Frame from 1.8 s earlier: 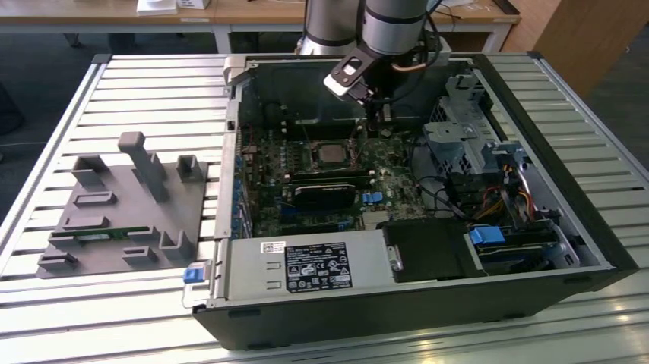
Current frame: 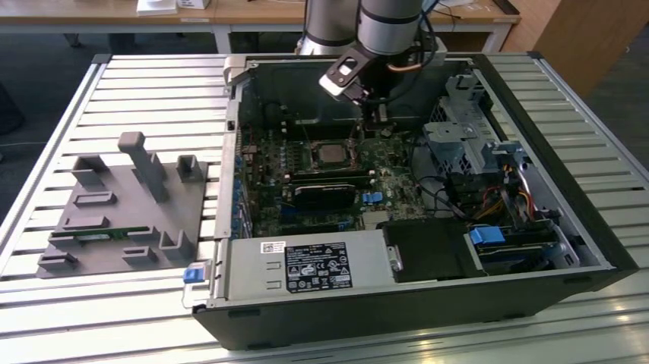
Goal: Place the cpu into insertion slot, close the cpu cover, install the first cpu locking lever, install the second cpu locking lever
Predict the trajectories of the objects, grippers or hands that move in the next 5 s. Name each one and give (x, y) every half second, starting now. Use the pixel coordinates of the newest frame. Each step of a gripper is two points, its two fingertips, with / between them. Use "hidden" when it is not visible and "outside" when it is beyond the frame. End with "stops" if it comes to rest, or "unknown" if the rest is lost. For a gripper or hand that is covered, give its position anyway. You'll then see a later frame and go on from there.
metal cpu cover: (354, 143) (349, 145) (344, 148) (339, 151) (334, 153) stops
thin cpu locking lever: (354, 131) (354, 131) (353, 131) (353, 131) (353, 130) (351, 130) (349, 130) (346, 130) (344, 130) (341, 130) (338, 130)
gripper: (367, 142)/(367, 142) (365, 142)/(365, 142) (363, 142)/(363, 142) (361, 143)/(361, 142) (359, 143)/(359, 143) (356, 145)/(356, 145) (353, 148)/(353, 147) (351, 148)/(351, 148) (349, 149)/(349, 148) (345, 149)/(345, 149) (341, 149)/(341, 149)

